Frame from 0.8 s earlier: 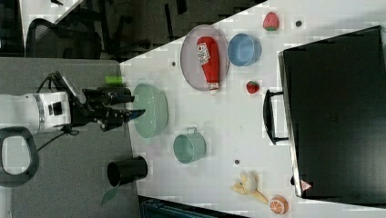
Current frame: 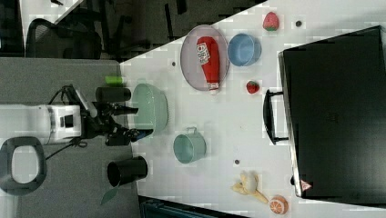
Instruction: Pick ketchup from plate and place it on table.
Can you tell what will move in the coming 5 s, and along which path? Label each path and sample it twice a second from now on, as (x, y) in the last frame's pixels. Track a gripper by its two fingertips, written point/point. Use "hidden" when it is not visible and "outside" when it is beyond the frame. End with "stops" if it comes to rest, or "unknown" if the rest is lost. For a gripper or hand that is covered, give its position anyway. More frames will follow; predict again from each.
red ketchup bottle: (209, 62) (209, 62) (209, 62) (209, 62) (208, 60) (209, 58) (211, 55) (196, 59) (174, 70) (182, 84) (206, 100)
black robot gripper: (138, 110)/(153, 131) (161, 101)/(176, 118) (179, 90)/(195, 102) (186, 79)/(203, 83) (197, 71)/(215, 73) (204, 64)/(222, 65) (206, 59)/(221, 59) (190, 64)/(205, 64) (167, 75)/(182, 76) (175, 90)/(190, 91) (199, 106)/(213, 108)

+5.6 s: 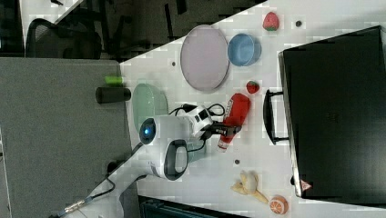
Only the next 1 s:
black robot gripper: (227, 126)/(241, 128) (201, 116)/(217, 124) (176, 106)/(194, 120)

